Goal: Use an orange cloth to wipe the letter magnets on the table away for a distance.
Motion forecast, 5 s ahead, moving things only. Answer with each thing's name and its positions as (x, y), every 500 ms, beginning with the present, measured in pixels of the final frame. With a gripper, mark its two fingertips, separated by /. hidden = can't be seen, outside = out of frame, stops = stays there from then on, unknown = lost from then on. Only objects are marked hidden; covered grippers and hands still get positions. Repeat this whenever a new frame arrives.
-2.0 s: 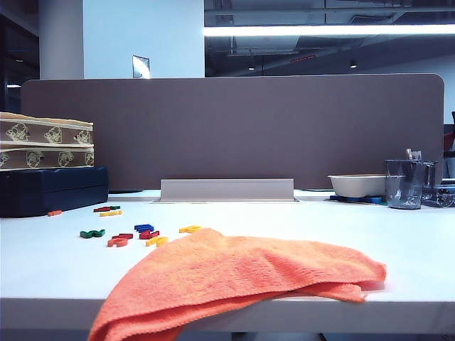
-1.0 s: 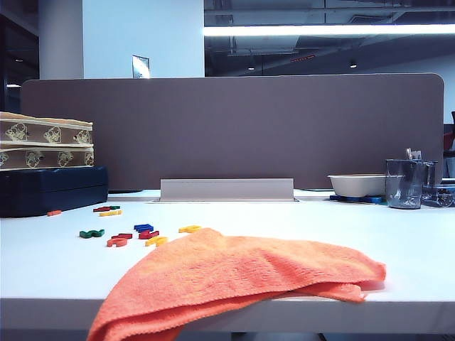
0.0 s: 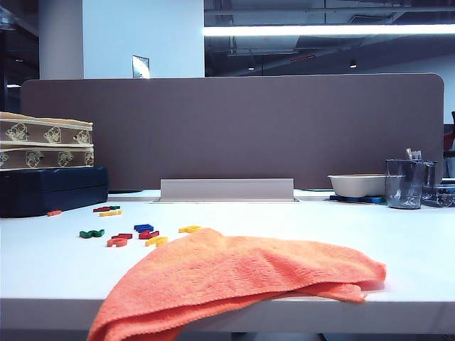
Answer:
orange cloth: (224, 277) (224, 277) (224, 277) (224, 277) (224, 277) (223, 278) (217, 274) (194, 249) (175, 240) (140, 226) (70, 215)
orange letter magnet: (117, 242) (117, 242) (117, 242) (117, 242) (117, 242) (117, 242) (117, 242) (115, 242) (95, 241) (71, 239) (2, 235)
dark red letter magnet: (122, 237) (122, 237) (122, 237) (122, 237) (122, 237) (122, 237) (122, 237) (121, 236) (112, 235) hidden hidden
yellow letter magnet: (190, 229) (190, 229) (190, 229) (190, 229) (190, 229) hidden hidden hidden hidden hidden (132, 218)
robot's left gripper: (2, 27)/(14, 23) (92, 77)/(103, 75) (124, 137)/(145, 134) (171, 167)/(191, 166) (226, 212)/(256, 227) (233, 228)/(267, 241) (223, 264)/(239, 273) (192, 232)/(194, 233) (175, 235)/(177, 236) (135, 219)/(136, 219) (55, 215)/(57, 216)

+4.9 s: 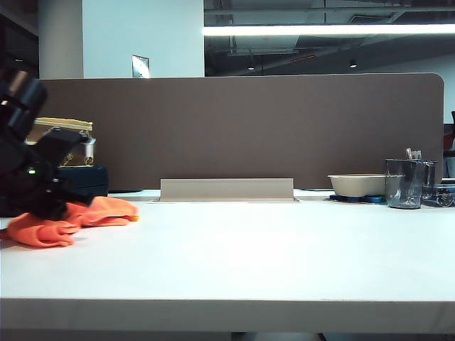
orange cloth: (70, 221) (80, 187) (155, 192) (162, 210) (90, 215) (77, 198) (144, 128) (170, 100) (199, 140) (164, 216) (163, 263)
green letter magnet: hidden (87, 219) (87, 219) (87, 219) hidden (33, 217) stops
blue letter magnet: hidden (56, 226) (56, 226) (56, 226) (30, 229) (15, 230) stops
yellow letter magnet: hidden (67, 221) (67, 221) (67, 221) (24, 223) (5, 223) stops
yellow letter magnet: (132, 218) (132, 218) (132, 218) (108, 220) hidden hidden hidden hidden hidden hidden hidden
yellow letter magnet: hidden (111, 213) (111, 213) (109, 213) hidden hidden (73, 211) stops
robot's left gripper: (64, 217)/(66, 218) (77, 168)/(79, 169) (171, 163)/(173, 163) (158, 215)/(160, 216) (81, 214)/(83, 215) (53, 207)/(55, 207) (134, 119)/(136, 119) (158, 87)/(160, 87) (198, 125)/(200, 125) (170, 204)/(172, 205) (172, 198)/(193, 199)

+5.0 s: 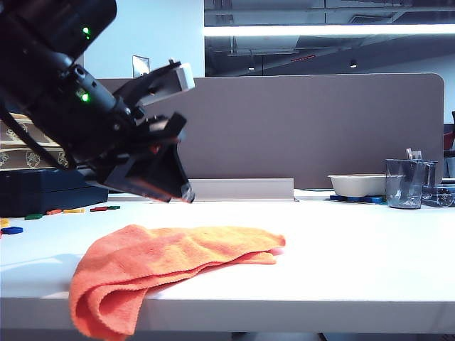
robot's left gripper: (172, 196)/(194, 197) (151, 42)/(173, 29) (51, 43)/(74, 37) outside/(10, 113) outside/(3, 133) outside/(3, 168) outside outside outside outside outside

